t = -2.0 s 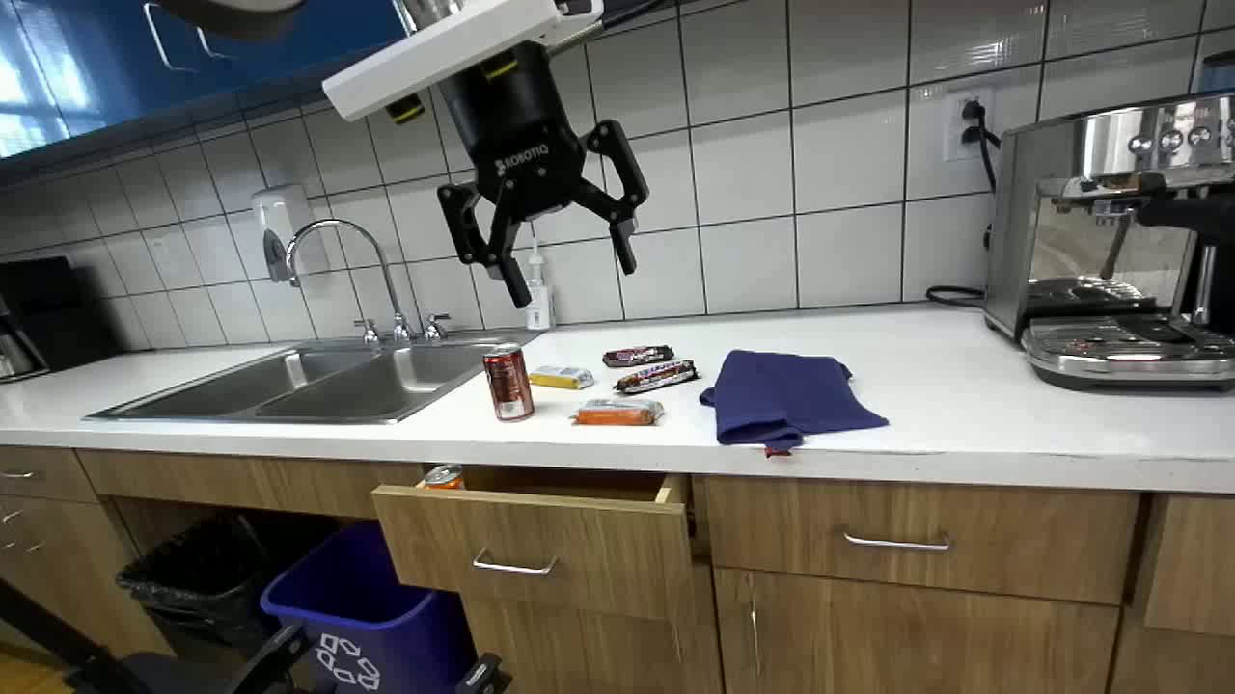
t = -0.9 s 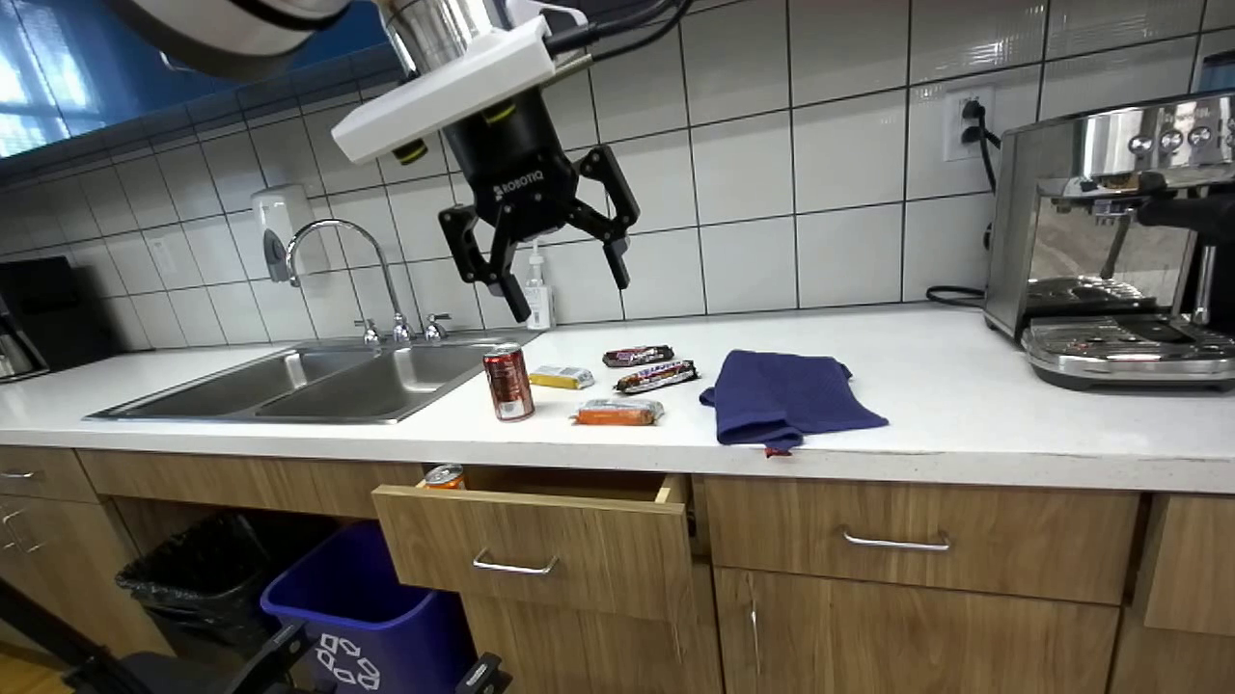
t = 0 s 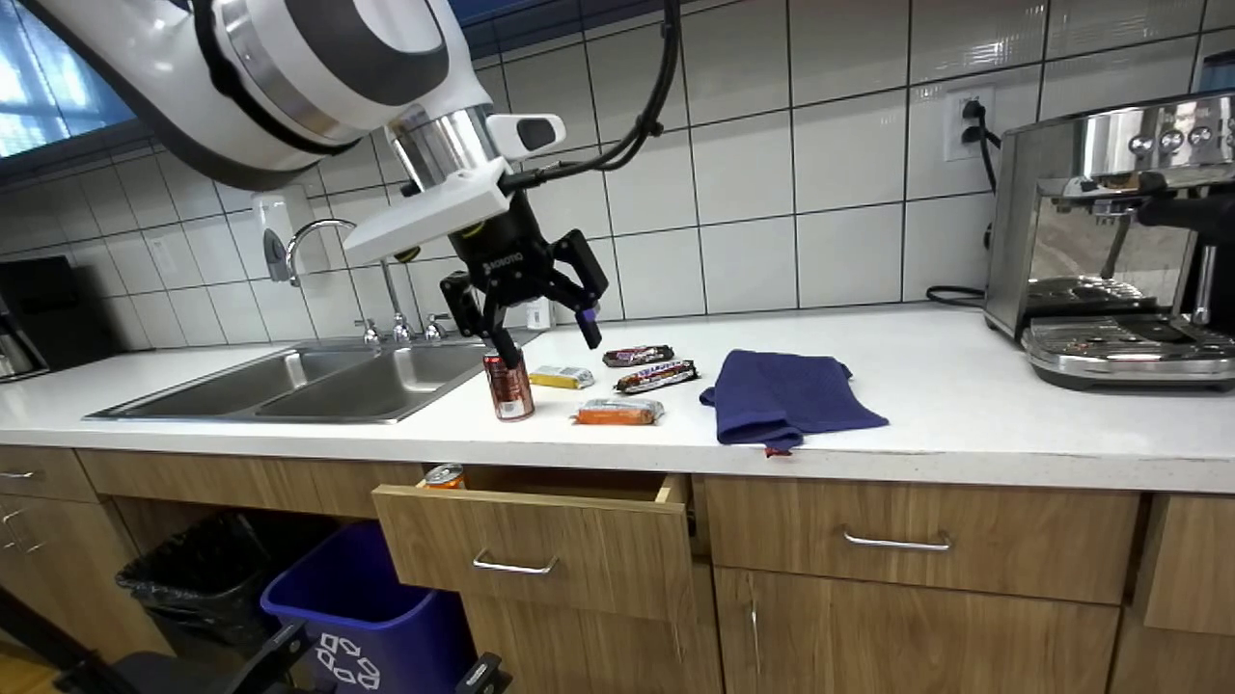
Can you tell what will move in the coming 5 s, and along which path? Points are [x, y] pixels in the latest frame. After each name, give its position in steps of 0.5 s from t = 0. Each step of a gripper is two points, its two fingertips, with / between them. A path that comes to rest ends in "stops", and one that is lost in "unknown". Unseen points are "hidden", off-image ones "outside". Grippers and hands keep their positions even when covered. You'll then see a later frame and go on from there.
gripper: [594, 344]/[517, 366] [581, 383]/[511, 400] [573, 424]/[505, 441] [561, 450]/[494, 467] [555, 463]/[489, 476] [558, 467]/[495, 479] [561, 476]/[500, 487] [569, 479]/[510, 489] [566, 488]/[508, 494] [566, 492]/[509, 496] [564, 503]/[505, 506]

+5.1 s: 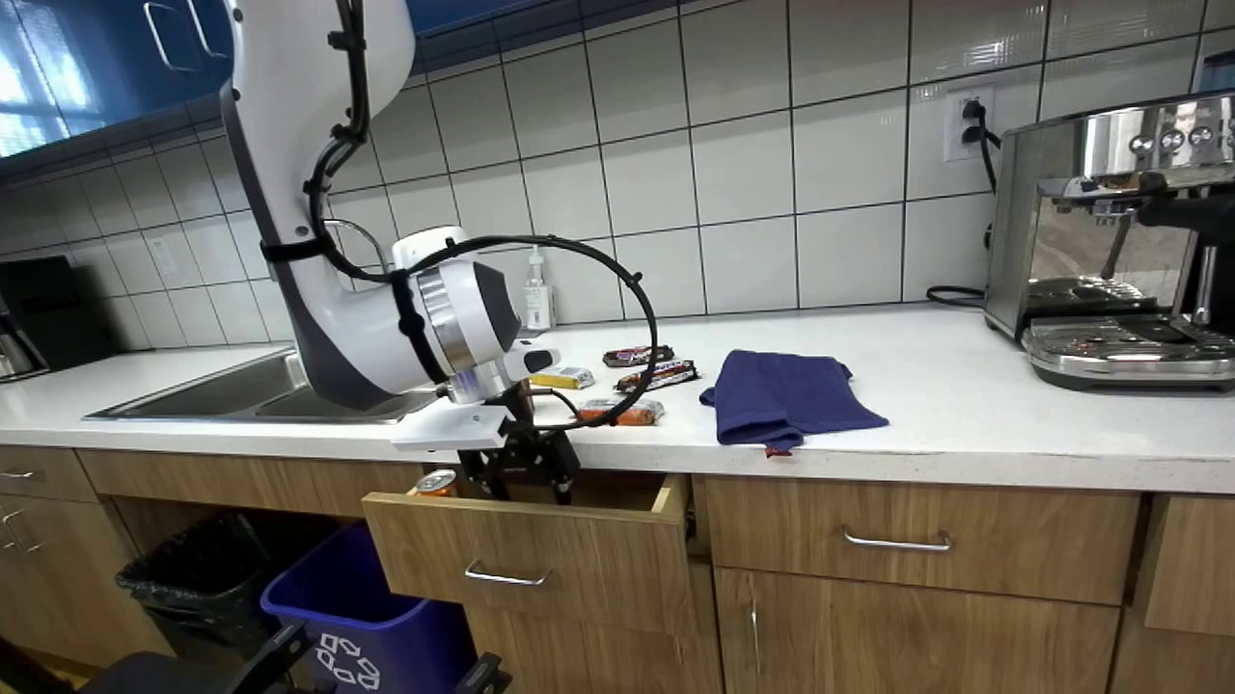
wooden drawer with metal handle: [533, 546] [527, 553] [517, 565] [508, 574] [503, 579] [499, 583] stops
orange soda can: [444, 509] [433, 518] [417, 534] [400, 550] [391, 558] [382, 565] stops
gripper: [563, 504]/[504, 507] [555, 516]/[495, 518] [548, 535]/[484, 537] [545, 559]/[478, 562] [543, 573]/[473, 575] [538, 581]/[467, 584] [536, 584]/[464, 588] [544, 564]/[472, 568] [552, 530]/[481, 537] [557, 504]/[487, 511] [552, 471]/[484, 478]

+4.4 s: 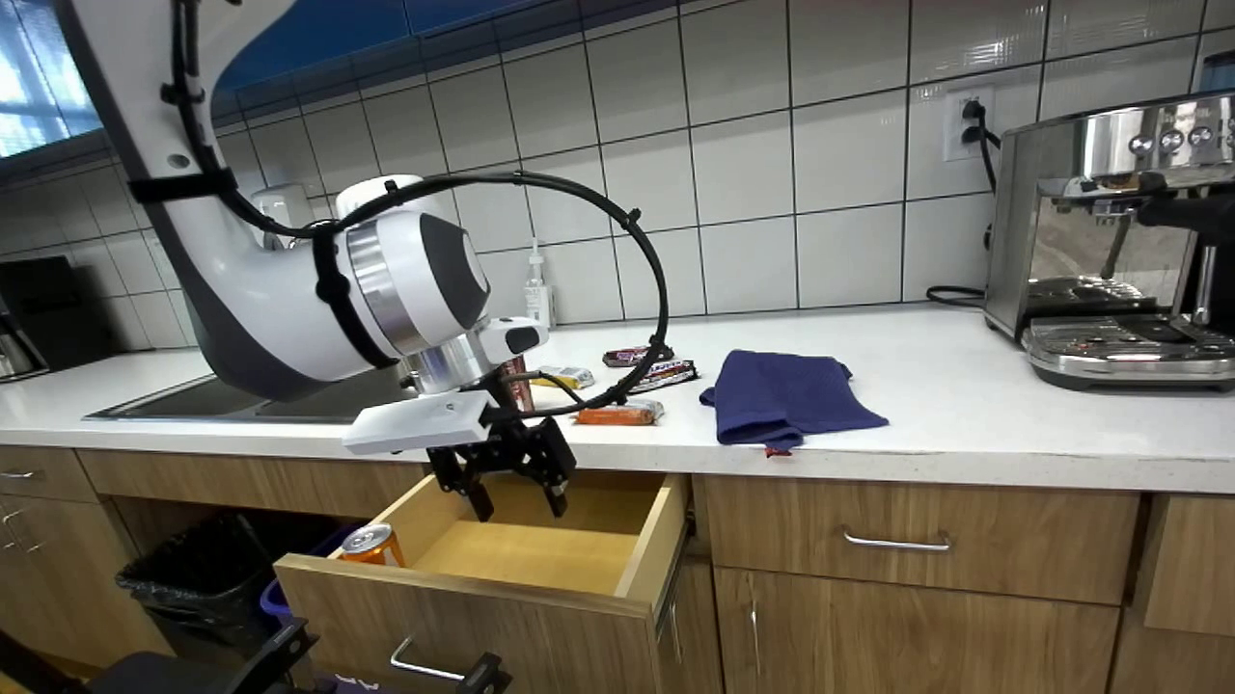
gripper: [557, 510]/[487, 517] [553, 477]/[485, 484] [547, 446]/[480, 451] [547, 405]/[482, 411] [566, 380]/[501, 386] [586, 370]/[521, 375] [610, 366]/[550, 367] [617, 382]/[566, 376] [608, 397]/[569, 386] [608, 406]/[577, 391] [618, 409]/[590, 392]

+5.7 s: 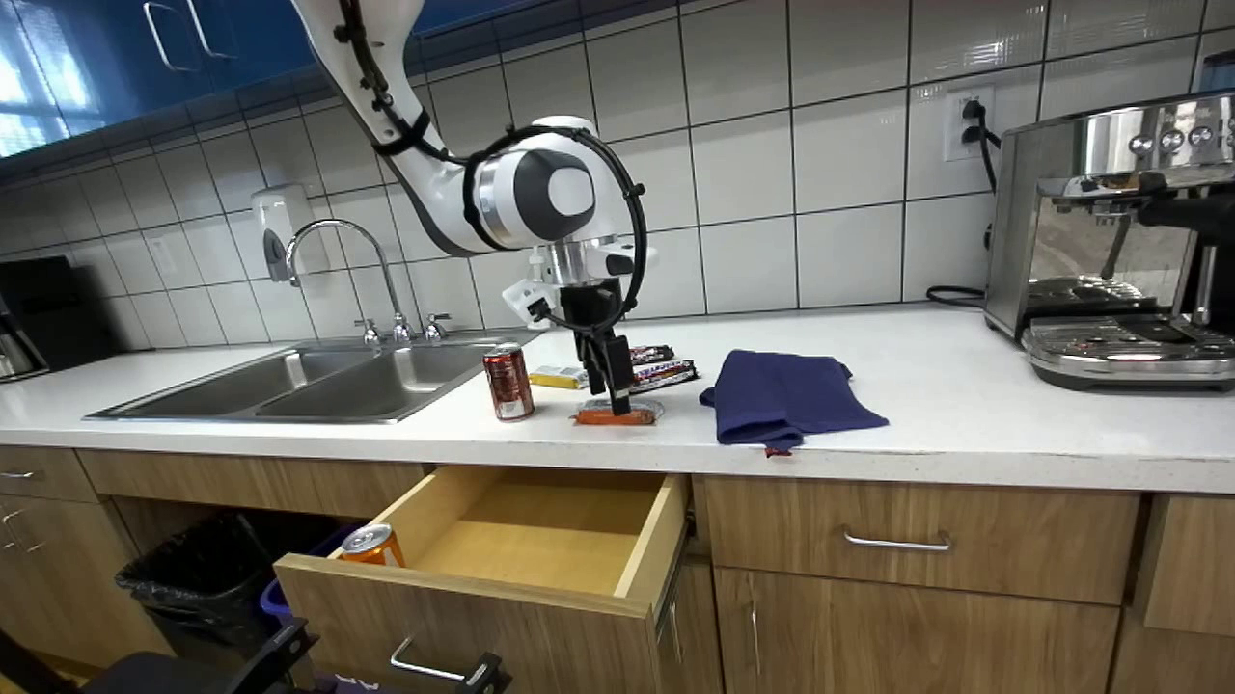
orange and silver snack bar: [617, 413] [617, 413] [617, 412] [616, 411] [595, 428] [572, 446] [556, 468] [547, 493] [547, 523] [557, 556] [567, 589]
gripper: [624, 414]/[598, 395] [627, 417]/[602, 400] [625, 422]/[609, 411] [623, 420]/[611, 412] [607, 425]/[594, 417] [581, 451]/[567, 442] [562, 486]/[544, 478] [556, 513]/[536, 504] [560, 523]/[540, 514] [568, 537]/[546, 527] [584, 525]/[539, 507]

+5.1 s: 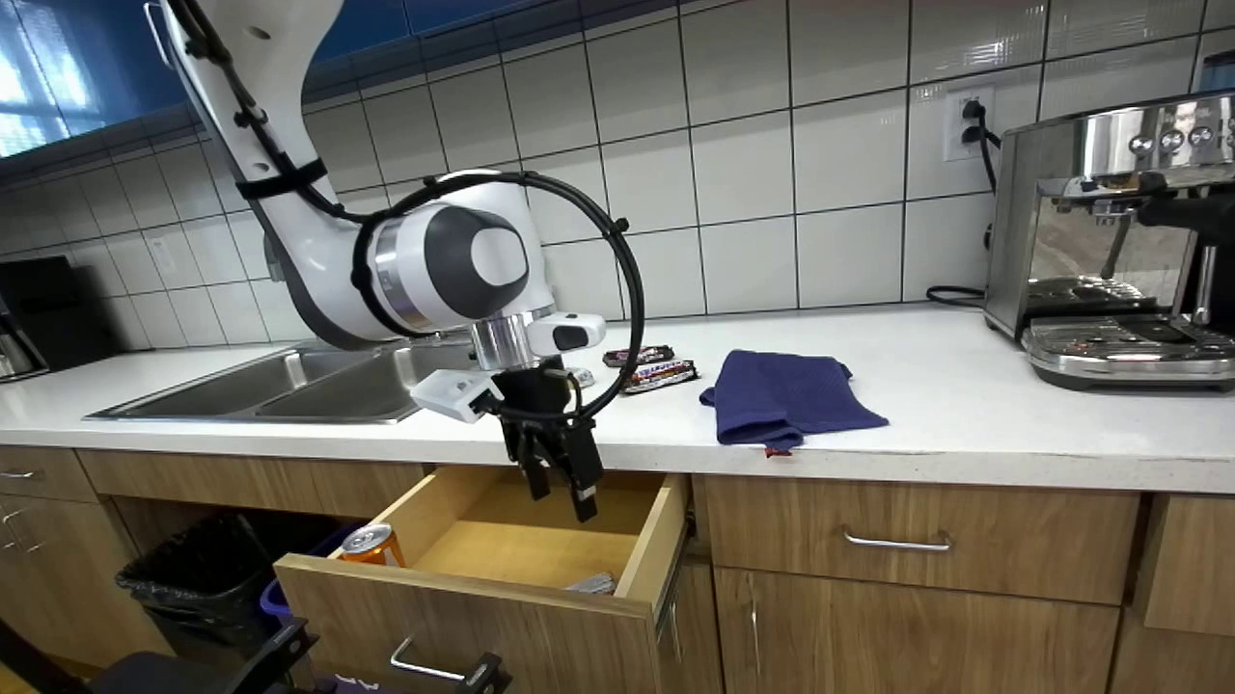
gripper: [588, 516]/[541, 499] [593, 475]/[541, 462] [597, 434]/[542, 425] [604, 388]/[551, 379] [619, 357]/[570, 350] [637, 355]/[593, 347] [650, 359]/[612, 349] [658, 357]/[621, 347] [659, 360]/[622, 351] [661, 369]/[624, 359] [668, 370]/[631, 360]

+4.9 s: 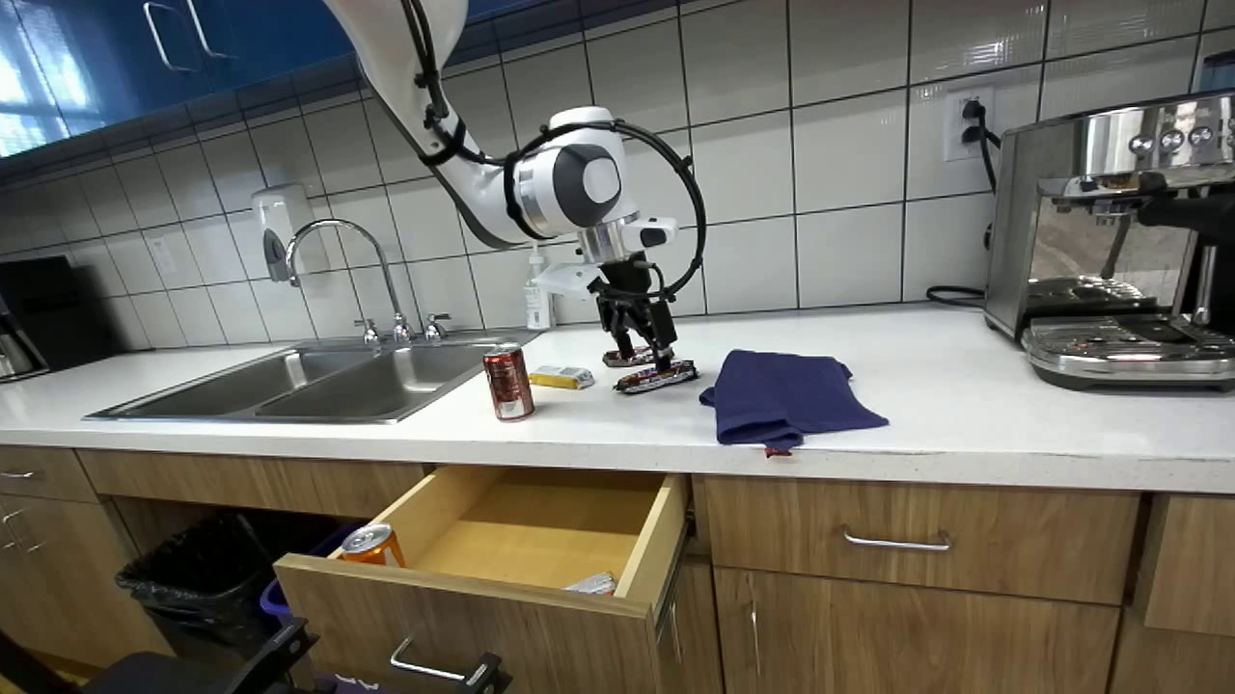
brown Snickers candy bar: [656, 378] [656, 378] [656, 378] [656, 378] [656, 378] [655, 378] [655, 377] [654, 376] [648, 378] [627, 385] [608, 391]
gripper: [665, 370]/[629, 360] [670, 368]/[634, 358] [675, 369]/[641, 360] [679, 372]/[645, 363] [682, 377]/[648, 368] [680, 381]/[658, 375] [675, 381]/[669, 379] [674, 377]/[668, 375] [669, 379]/[663, 377] [649, 385]/[643, 383] [618, 400]/[612, 397]

